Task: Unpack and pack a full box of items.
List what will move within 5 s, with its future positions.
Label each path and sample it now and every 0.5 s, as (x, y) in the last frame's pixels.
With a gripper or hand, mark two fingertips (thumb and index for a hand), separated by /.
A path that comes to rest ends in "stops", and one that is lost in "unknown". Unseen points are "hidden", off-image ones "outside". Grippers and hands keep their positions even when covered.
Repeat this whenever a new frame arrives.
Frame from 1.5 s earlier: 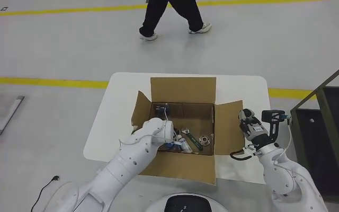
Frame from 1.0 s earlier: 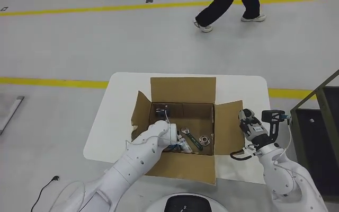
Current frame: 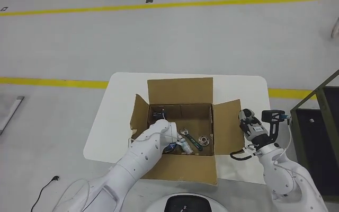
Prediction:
open cardboard box: (183, 130) (183, 130) (183, 130) (182, 130) (182, 130) (186, 128) (198, 125) (208, 125) (205, 127) (203, 128) (200, 128)
clear water bottle with blue label: (168, 141) (171, 139) (173, 136) (176, 134) (179, 131) (180, 130) (181, 127) (184, 120) (184, 118) (181, 124) (180, 123)
small white spray bottle: (185, 145) (185, 145) (184, 145) (184, 145) (183, 145) (187, 143) (197, 139) (204, 138) (202, 140) (199, 141) (197, 142)
green-handled adjustable wrench: (191, 139) (191, 139) (191, 139) (191, 139) (191, 139) (194, 137) (204, 135) (213, 135) (211, 137) (209, 138) (206, 138)
round metal flange: (204, 140) (204, 140) (204, 140) (204, 140) (203, 140) (206, 138) (216, 136) (225, 137) (222, 138) (221, 139) (218, 140)
robot's left gripper: (153, 138)/(176, 136) (156, 139)/(173, 136) (164, 131)/(180, 130) (168, 127)/(185, 126) (170, 124)/(187, 124) (170, 124)/(187, 124) (170, 124)/(187, 124) (176, 117)/(193, 117) (173, 121)/(189, 122) (174, 124)/(189, 126) (165, 120)/(192, 122)
robot's right gripper: (239, 111)/(239, 111) (239, 111)/(239, 111) (238, 108)/(248, 107) (227, 122)/(252, 120) (220, 124)/(238, 123) (228, 122)/(229, 122) (248, 114)/(248, 114) (253, 114)/(254, 114) (252, 117)/(252, 117) (249, 119)/(250, 119) (247, 120)/(247, 120)

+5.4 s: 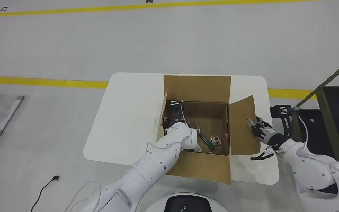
open cardboard box: (198, 129) (198, 129) (198, 129) (197, 129) (196, 129) (200, 128) (205, 127) stops
clear water bottle with blue label: (179, 128) (179, 129) (179, 130) (179, 131) (180, 129) (175, 118) (163, 108) (150, 101) (125, 109) (121, 122) (122, 124)
small white spray bottle: (194, 143) (194, 143) (194, 143) (194, 143) (194, 143) (197, 141) (201, 139) stops
green-handled adjustable wrench: (203, 138) (203, 138) (203, 138) (203, 138) (202, 138) (206, 137) (211, 136) stops
round metal flange: (216, 140) (216, 140) (216, 140) (215, 140) (215, 140) (219, 139) (223, 138) stops
robot's left gripper: (162, 120)/(189, 122) (161, 120)/(188, 123) (161, 121)/(188, 123) (167, 119)/(186, 121) (171, 119)/(184, 120) (167, 115)/(182, 117) (156, 105)/(172, 106) (146, 98)/(163, 98) (115, 113)/(132, 112) (119, 125)/(134, 124) (121, 127)/(136, 128)
robot's right gripper: (246, 120)/(247, 120) (247, 120)/(247, 120) (246, 121)/(247, 121) (245, 120)/(245, 120) (243, 120)/(244, 120) (248, 116)/(248, 116) (253, 115)/(254, 115) (249, 116)/(266, 117) (254, 112)/(279, 112) (260, 105)/(285, 102) (238, 107)/(251, 103)

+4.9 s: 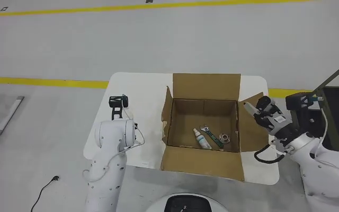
clear water bottle with blue label: (121, 122) (124, 133) (126, 140) (128, 139) (131, 139) stops
robot's left gripper: (119, 125)/(135, 125) (122, 139)/(136, 141) (119, 140)/(133, 141) (123, 139)/(136, 141) (119, 137)/(143, 140) (114, 128)/(142, 127) (107, 119)/(136, 116) stops
robot's right gripper: (242, 106)/(261, 101) (239, 112)/(239, 112) (237, 116)/(238, 116) (239, 114)/(239, 114) (238, 112)/(238, 112) (222, 110)/(222, 109) (212, 111)/(212, 111) (206, 113)/(207, 113) (200, 115)/(201, 115) (201, 118)/(201, 118) (202, 122)/(202, 122)

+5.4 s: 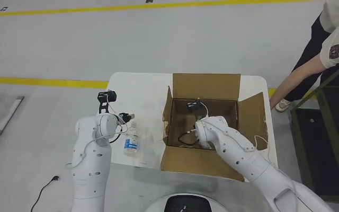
small white spray bottle: (202, 139) hidden hidden hidden hidden hidden hidden hidden (196, 130) (193, 130) (187, 132)
human hand on the right: (263, 110)/(264, 116) outside outside outside outside outside outside outside (305, 73)/(304, 78) (283, 103)/(285, 109) (267, 125)/(269, 131)
robot's right gripper: (200, 125)/(200, 125) (192, 128)/(201, 126) (194, 133)/(205, 131) (193, 137)/(210, 133) (192, 140)/(210, 136) (192, 137)/(206, 134) (194, 139)/(204, 136) (192, 135)/(200, 133) (192, 124)/(199, 123) (186, 121)/(198, 120) (182, 126)/(197, 124)

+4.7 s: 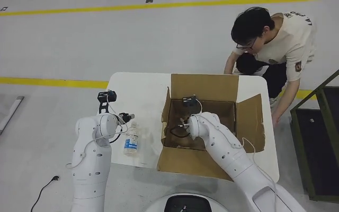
small white spray bottle: (192, 129) (184, 134) (183, 134) (182, 135) (183, 132) (186, 128) (198, 118) (200, 117) (213, 105) (228, 101) (256, 96)
robot's right gripper: (183, 122)/(199, 120) (178, 128)/(194, 124) (173, 135)/(193, 127) (175, 136)/(191, 130) (178, 136)/(187, 132) (178, 127)/(185, 125) (192, 117)/(200, 116) (193, 118)/(201, 117) (206, 105)/(215, 104) (219, 102)/(228, 100) (246, 95)/(256, 95)

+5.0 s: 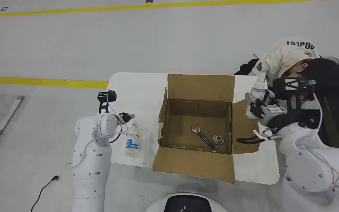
small white spray bottle: (256, 96) (279, 124) (272, 137) (266, 151) (266, 155) (257, 158) (249, 160) (249, 160) (249, 160) (249, 160) hidden
human hand on the right: outside outside outside outside outside outside outside outside outside (287, 86)/(288, 93) (307, 27)/(302, 33)
robot's right gripper: (246, 95)/(256, 95) (270, 122)/(281, 123) (249, 148)/(258, 149) (248, 148)/(256, 149) (258, 155)/(267, 157) (246, 155)/(254, 155) (243, 155)/(253, 155) (244, 151)/(261, 152) (281, 127)/(282, 127) (251, 94)/(251, 94) (206, 125)/(206, 125)

